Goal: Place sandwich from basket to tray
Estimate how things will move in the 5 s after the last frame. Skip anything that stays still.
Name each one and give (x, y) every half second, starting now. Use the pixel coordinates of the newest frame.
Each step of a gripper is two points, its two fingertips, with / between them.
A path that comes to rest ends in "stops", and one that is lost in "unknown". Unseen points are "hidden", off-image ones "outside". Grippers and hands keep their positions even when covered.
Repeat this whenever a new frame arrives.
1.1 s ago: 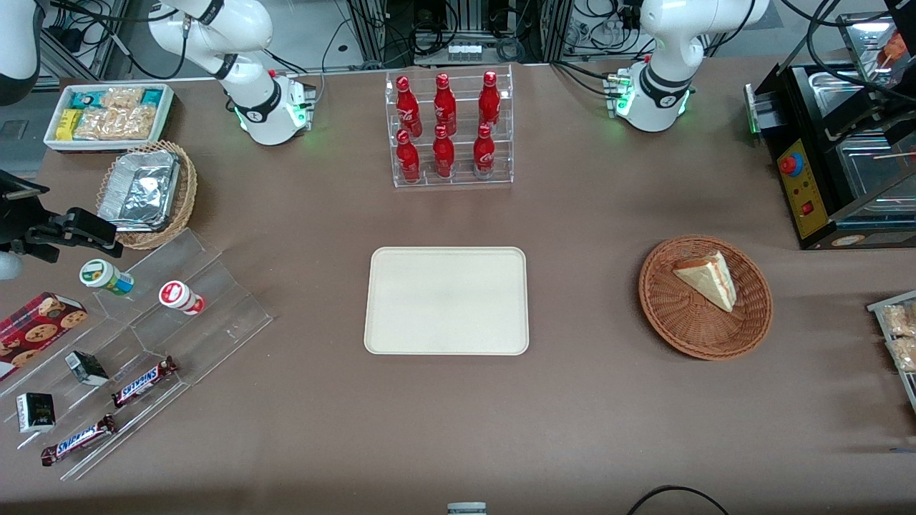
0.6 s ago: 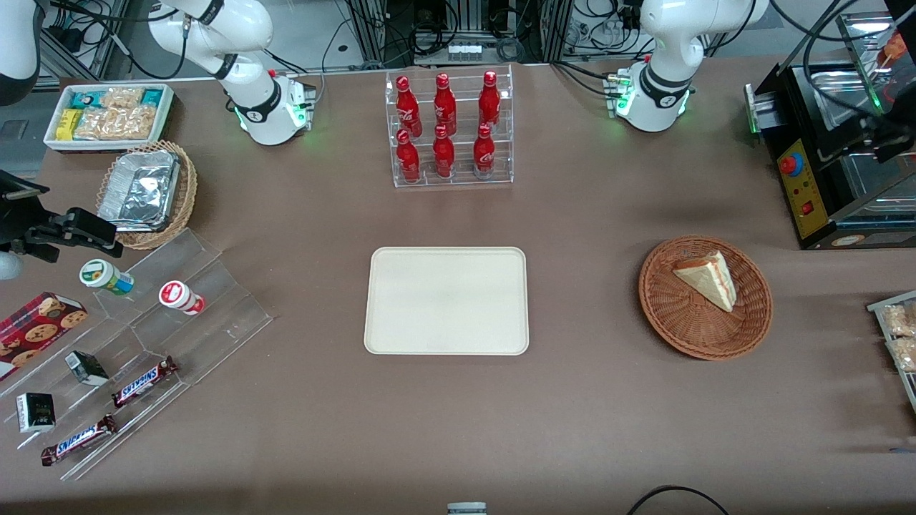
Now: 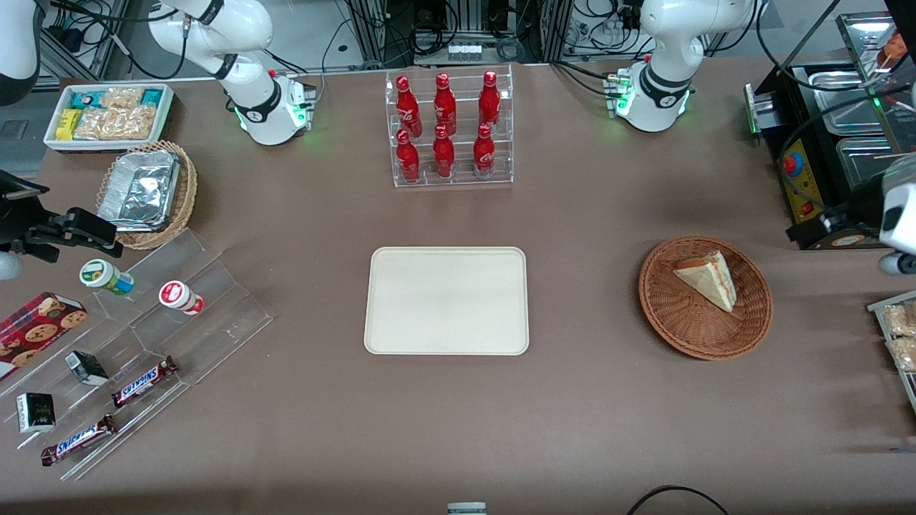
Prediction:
triangular sandwich: (708, 279) (708, 279) (708, 279) (708, 280) (708, 282) (706, 280) (689, 270) (671, 259) (636, 255) (570, 273) (527, 286)
gripper: (791, 235)/(838, 214) (758, 275)/(779, 239) (731, 280)/(748, 247) (721, 285)/(737, 253) (705, 288)/(720, 257) (701, 284)/(711, 263) (702, 264)/(706, 257) (697, 240)/(702, 235) (635, 235)/(642, 232) (563, 246)/(570, 243) (502, 257)/(509, 256)

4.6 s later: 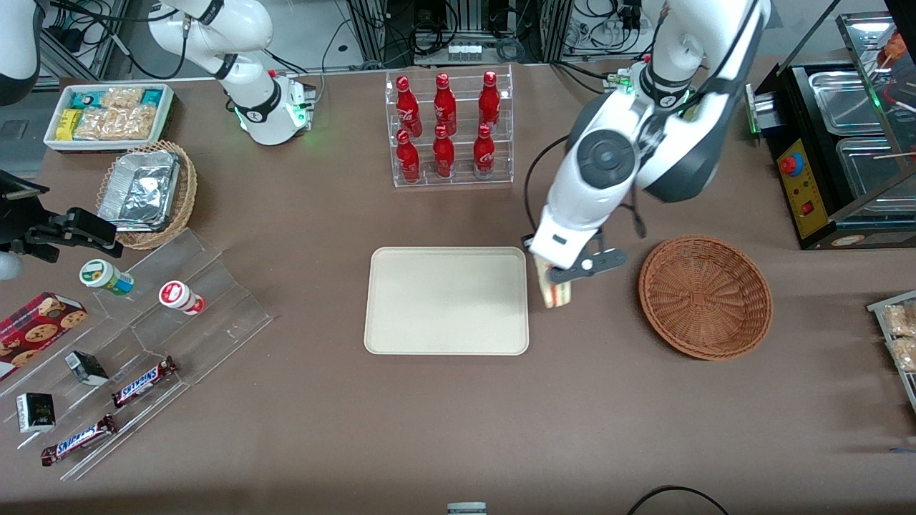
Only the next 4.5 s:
triangular sandwich: (552, 280) (517, 288) (489, 294) stops
gripper: (545, 254)/(552, 252) (488, 254)/(495, 254) (487, 276)/(493, 275) (485, 280)/(493, 279) (473, 283)/(505, 280) (501, 269)/(544, 258) (574, 246)/(621, 227) (648, 227)/(697, 206) (726, 186)/(780, 169) (789, 150)/(847, 141)

